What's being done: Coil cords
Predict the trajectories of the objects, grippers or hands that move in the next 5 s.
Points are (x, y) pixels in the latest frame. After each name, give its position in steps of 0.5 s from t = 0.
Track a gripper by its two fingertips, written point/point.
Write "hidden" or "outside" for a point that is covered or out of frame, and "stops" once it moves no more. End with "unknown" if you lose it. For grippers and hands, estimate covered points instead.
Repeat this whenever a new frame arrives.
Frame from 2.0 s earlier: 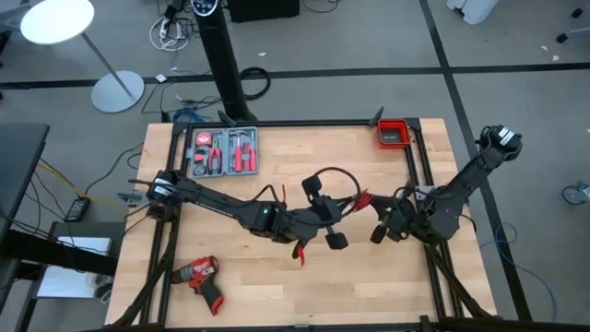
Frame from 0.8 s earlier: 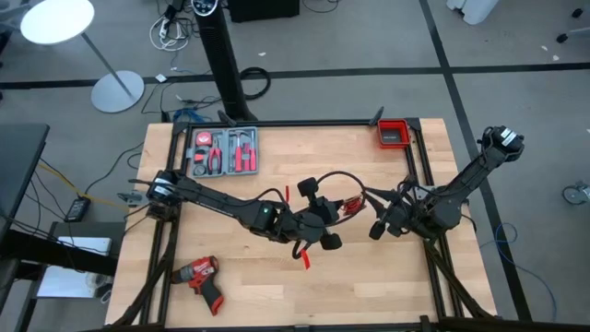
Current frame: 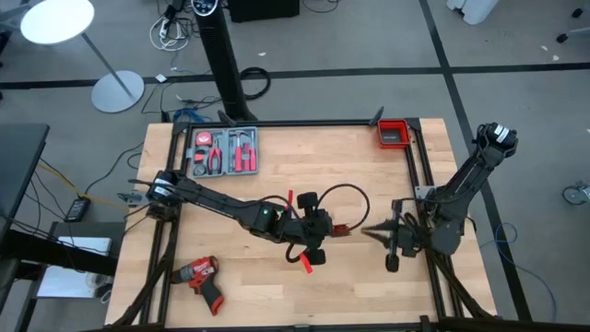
red wire spool: (340, 231) (338, 267) (330, 245) (327, 228) (328, 219) (324, 221) (319, 223) (316, 223) stops
robot's left gripper: (331, 225)/(331, 225) (331, 261)/(331, 261) (324, 240)/(324, 240) (316, 231)/(316, 231) (322, 213)/(322, 213) (317, 220)/(317, 220) (309, 221)/(309, 221) (309, 222)/(309, 222) (308, 221)/(309, 225) (307, 223)/(307, 227) (298, 222)/(298, 226)
robot's right gripper: (362, 228)/(362, 226) (365, 260)/(364, 257) (352, 246)/(352, 244) (339, 233)/(339, 231) (338, 219)/(338, 217) stops

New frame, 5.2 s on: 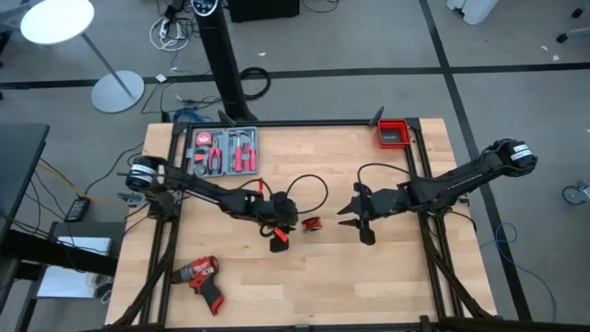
robot's left gripper: (295, 225)/(296, 229) (300, 226)/(299, 230) (273, 244)/(270, 249) (250, 232)/(248, 236) (250, 225)/(249, 229) (246, 226)/(245, 231) (236, 225)/(235, 229) (235, 219)/(234, 223) (236, 211)/(236, 215) (234, 206)/(234, 210) (233, 203)/(233, 207)
robot's right gripper: (339, 223)/(338, 214) (361, 233)/(356, 223) (379, 224)/(374, 215) (373, 225)/(368, 216) (372, 225)/(368, 216) (374, 225)/(370, 216) (377, 225)/(373, 216) (377, 225)/(373, 216) (371, 230)/(367, 222) stops

